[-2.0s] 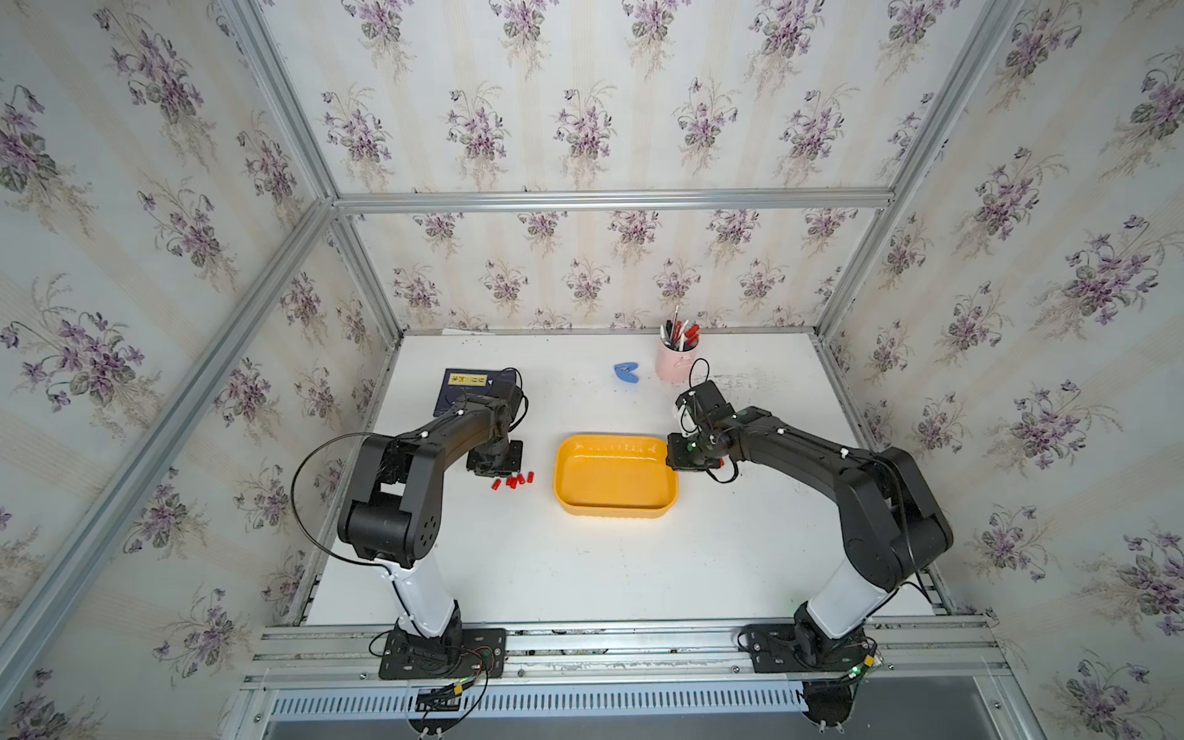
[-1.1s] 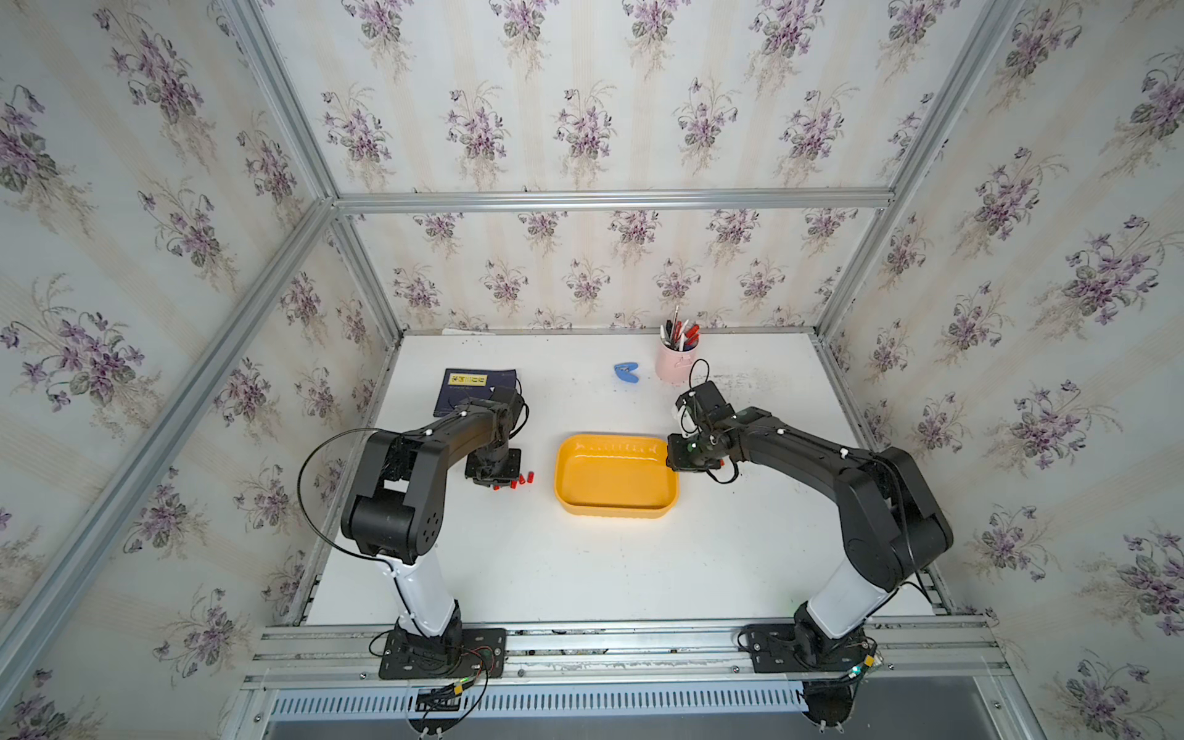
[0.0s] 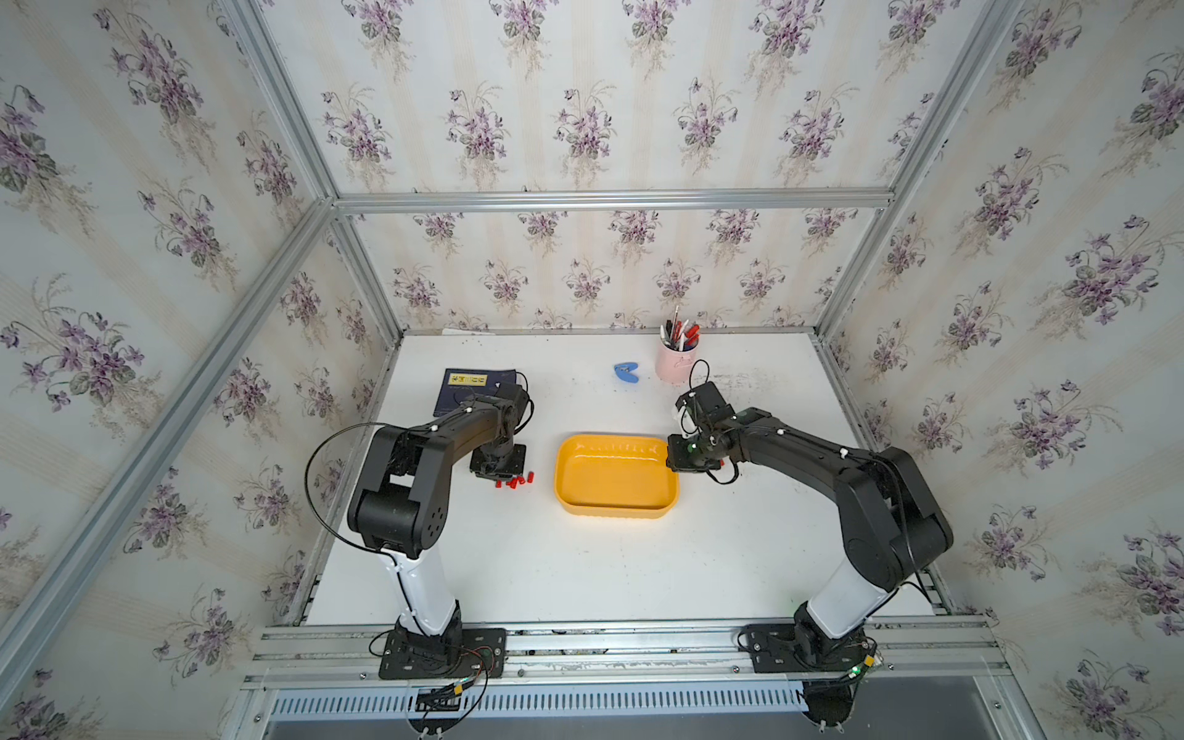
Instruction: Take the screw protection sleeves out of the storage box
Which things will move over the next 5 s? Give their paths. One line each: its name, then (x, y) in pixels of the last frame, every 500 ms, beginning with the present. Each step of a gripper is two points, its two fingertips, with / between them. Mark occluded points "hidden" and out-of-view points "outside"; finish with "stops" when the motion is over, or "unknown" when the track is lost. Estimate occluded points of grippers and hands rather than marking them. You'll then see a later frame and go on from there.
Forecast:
robot's left gripper: (497, 478)/(503, 479) (496, 477)/(507, 478) (491, 470)/(508, 471) (525, 466)/(528, 467) (529, 482)/(529, 482) (514, 496)/(515, 496) (521, 475)/(521, 475) (526, 464)/(526, 464) (527, 470)/(528, 470) (526, 478)/(527, 478) (511, 483)/(512, 483)

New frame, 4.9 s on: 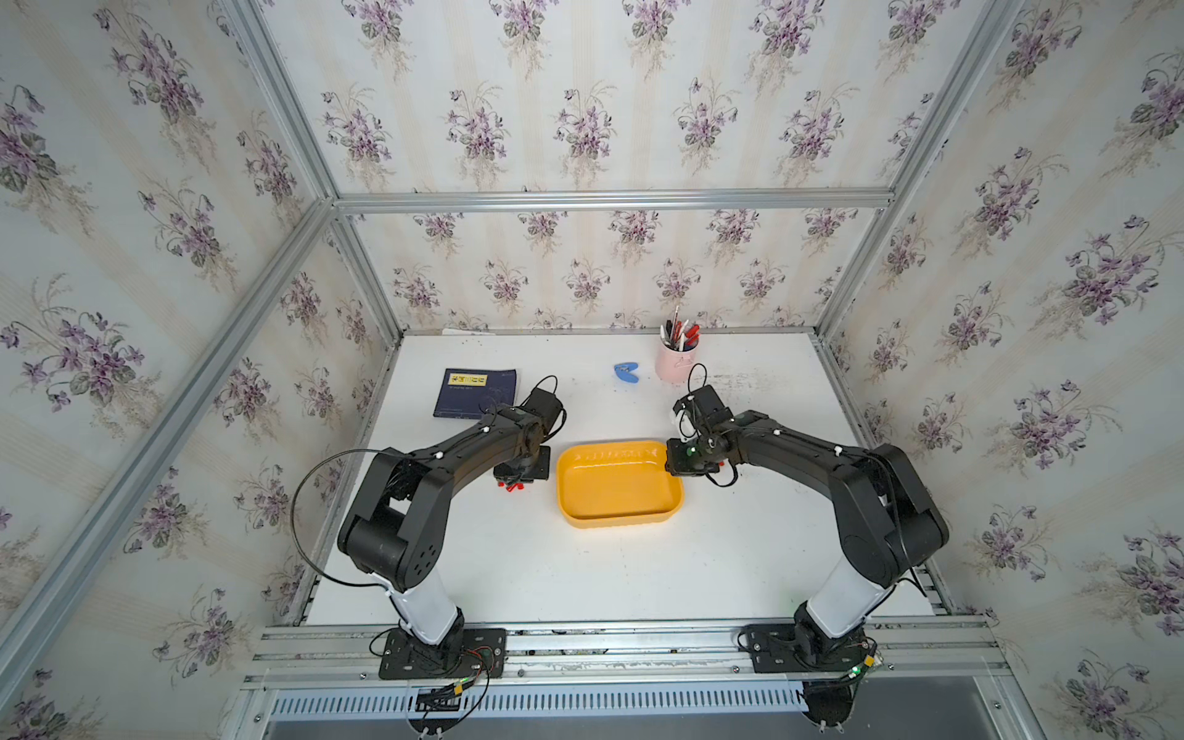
robot's left gripper: (521, 476)/(522, 476) (498, 495)/(499, 495) (507, 492)/(508, 492) (513, 490)/(514, 490) (514, 479)/(516, 478) (515, 471)/(525, 469) (506, 466)/(507, 466) (508, 470)/(508, 470) (509, 475)/(510, 475) (508, 477)/(509, 477) (490, 478)/(490, 478)

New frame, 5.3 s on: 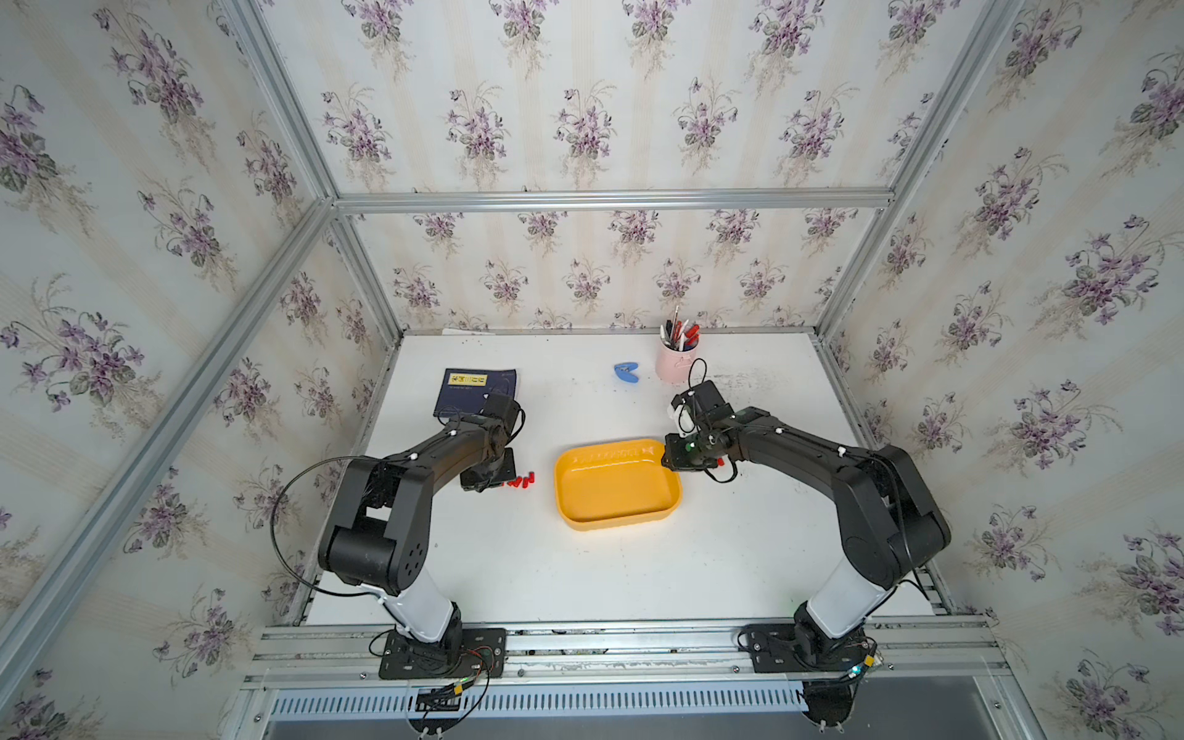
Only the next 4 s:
robot's left gripper: (488, 482)/(488, 482) (497, 477)/(497, 477) (503, 478)/(503, 478) (497, 478)/(502, 478) (482, 463)/(503, 460) (430, 408)/(481, 398) (422, 438)/(470, 431) (441, 431)/(486, 429) (442, 430)/(486, 429)
robot's right gripper: (663, 462)/(670, 463) (663, 463)/(670, 463) (663, 463)/(670, 463) (662, 461)/(671, 461) (652, 446)/(674, 446) (710, 393)/(757, 393) (763, 433)/(810, 441) (760, 420)/(806, 428) (760, 420)/(805, 428)

